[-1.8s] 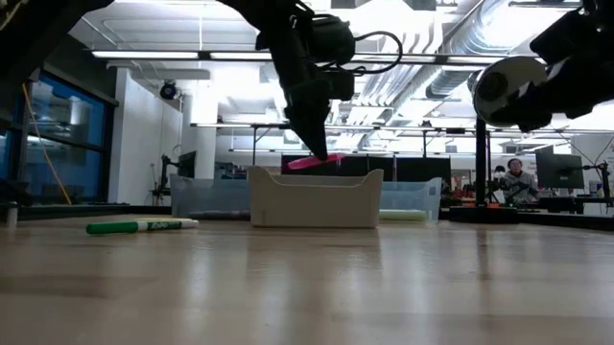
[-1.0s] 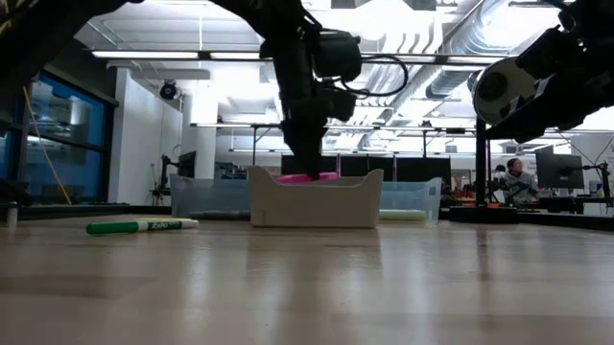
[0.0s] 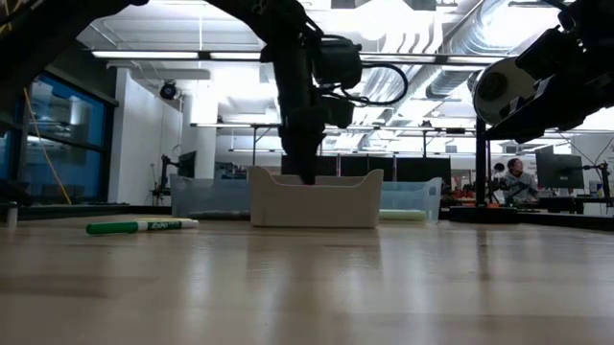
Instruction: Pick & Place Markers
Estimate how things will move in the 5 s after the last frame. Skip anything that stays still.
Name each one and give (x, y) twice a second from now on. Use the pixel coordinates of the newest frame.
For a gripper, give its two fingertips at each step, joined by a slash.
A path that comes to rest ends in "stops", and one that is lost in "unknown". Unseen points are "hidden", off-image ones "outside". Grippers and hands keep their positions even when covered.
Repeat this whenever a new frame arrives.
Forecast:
green Expo marker: (142, 226) (142, 226) (142, 226) (142, 226) (142, 226) (142, 226) (142, 226) (142, 226) (143, 227) (151, 228) (159, 229)
robot's left gripper: (309, 186)/(311, 186) (280, 154)/(281, 153) (246, 127)/(245, 126) (169, 171)/(172, 171) (159, 190)/(167, 191) (143, 208)/(155, 213) (148, 207)/(160, 212) (151, 209)/(162, 213) (145, 226)/(155, 232) (149, 229)/(156, 233) (152, 230)/(156, 232)

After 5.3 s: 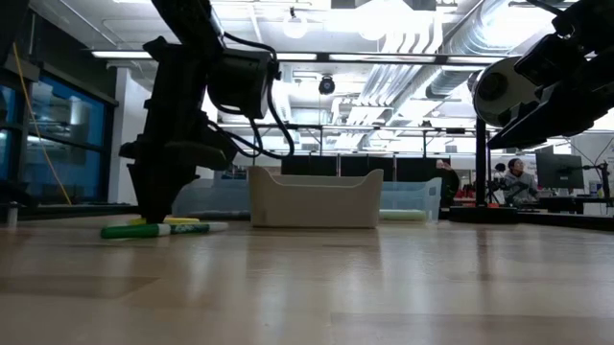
yellow highlighter: (163, 221) (192, 191) (221, 161) (248, 146) (272, 141) (296, 137) (297, 160) (300, 173) (302, 180) (309, 180) hidden
robot's left gripper: (154, 227)/(158, 229) (147, 221)/(150, 223) (185, 187)/(188, 188) (258, 121)/(261, 122) (282, 114)/(285, 114) (288, 136)/(290, 135) (293, 162)/(294, 162) (293, 179)/(294, 180) (293, 182)/(293, 182) (298, 186)/(299, 186) (300, 185)/(303, 186)

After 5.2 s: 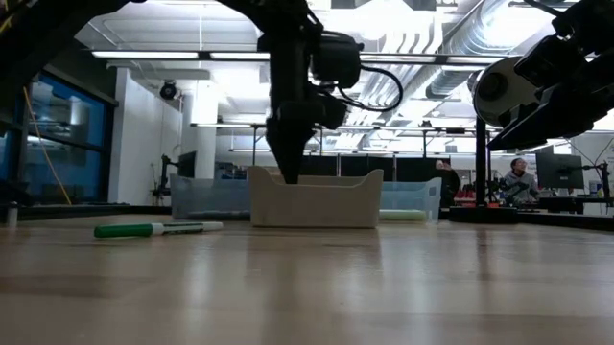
robot's left gripper: (292, 184)/(294, 184) (299, 144)/(302, 143) (291, 92)/(295, 90) (232, 106)/(239, 104) (199, 148)/(211, 147) (183, 192)/(207, 193) (163, 221)/(187, 226) (160, 218)/(184, 225) (145, 238)/(168, 245) (148, 248)/(171, 253) (153, 250)/(169, 253)
robot's right gripper: (505, 144)/(492, 148) (506, 145)/(493, 150) (507, 146)/(494, 151) (507, 148)/(494, 152) (506, 152)/(493, 156) (506, 154)/(493, 158) (506, 159)/(493, 163) (506, 162)/(493, 166) (513, 160)/(497, 164) stops

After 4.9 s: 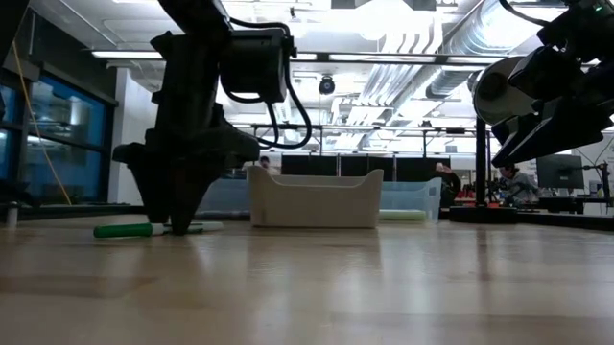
green Expo marker: (158, 229) (158, 229) (159, 229) (163, 224) (175, 198) (207, 162) (201, 135) (217, 119) (225, 141) (222, 172) (219, 189)
robot's left gripper: (151, 249)/(169, 253) (156, 251)/(168, 253) (156, 251)/(167, 253) (165, 244)/(168, 244) (177, 207)/(179, 209) (219, 161)/(222, 161) (208, 138)/(210, 137) (220, 115)/(222, 114) (232, 135)/(234, 135) (235, 165)/(235, 165) (226, 188)/(226, 189)

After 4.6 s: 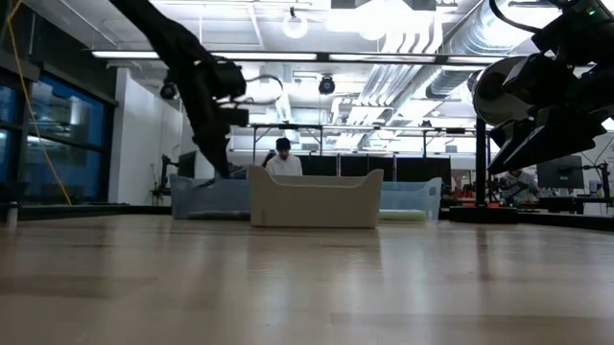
green Expo marker: (221, 178) (219, 192) (221, 211) stops
robot's left gripper: (230, 173)/(230, 173) (228, 188)/(228, 189) (233, 188)/(231, 190) (249, 170)/(248, 171) (259, 129)/(258, 126) (230, 90)/(227, 83) (206, 95)/(202, 89) (175, 86)/(167, 79) (153, 88)/(142, 80) (154, 91)/(144, 83) (154, 93)/(145, 84)
robot's right gripper: (507, 168)/(492, 171) (505, 168)/(491, 171) (505, 168)/(491, 172) (506, 165)/(493, 170) (507, 107)/(494, 116) (510, 58)/(495, 69) (493, 55)/(481, 67) (491, 53)/(480, 66) (488, 77)/(478, 90) (495, 77)/(483, 89) (495, 75)/(482, 87)

